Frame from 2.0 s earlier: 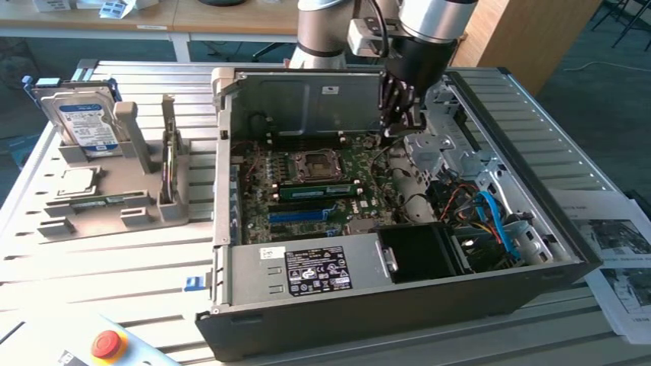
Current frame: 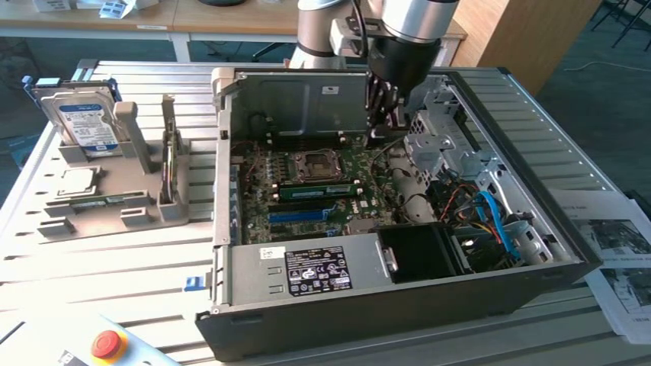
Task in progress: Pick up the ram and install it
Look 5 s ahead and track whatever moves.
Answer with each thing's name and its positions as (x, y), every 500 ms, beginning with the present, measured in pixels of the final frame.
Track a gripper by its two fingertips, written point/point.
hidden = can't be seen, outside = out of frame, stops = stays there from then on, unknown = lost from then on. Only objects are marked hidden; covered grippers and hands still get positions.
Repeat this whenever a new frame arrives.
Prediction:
gripper: (371, 144)/(372, 144) (371, 146)/(371, 146) (370, 149)/(370, 150) (369, 152)/(369, 152) (369, 154)/(369, 154) (368, 156)/(368, 157) (367, 159)/(367, 159) (366, 165)/(366, 165) stops

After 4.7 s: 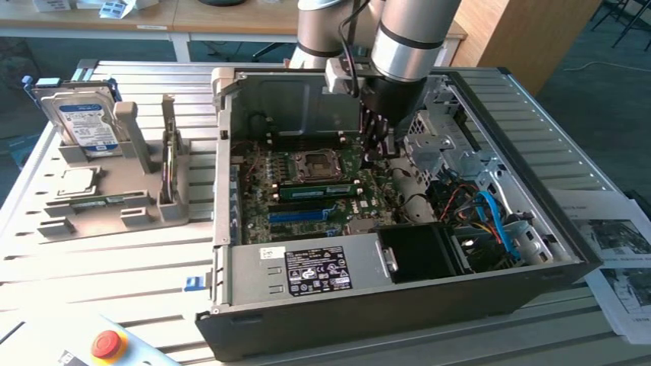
gripper: (365, 166)/(365, 166) (365, 166)/(365, 166) (365, 167)/(365, 167) (365, 168)/(365, 168) (364, 170)/(364, 170) (363, 172)/(363, 172) (363, 174)/(363, 174) (362, 175)/(362, 175) (361, 177)/(361, 177) stops

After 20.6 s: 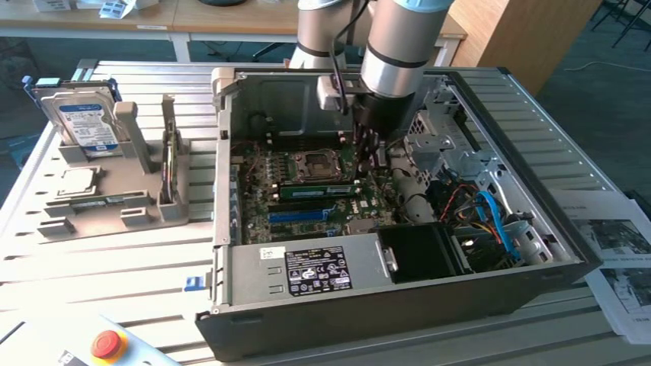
gripper: (360, 176)/(360, 176) (361, 172)/(361, 172) (361, 172)/(361, 172) (361, 172)/(361, 172) (360, 172)/(360, 172) (353, 172)/(353, 172) (343, 173)/(343, 173) (332, 173)/(332, 174) (321, 174)/(321, 174) (311, 175)/(311, 175) (311, 175)/(311, 175)

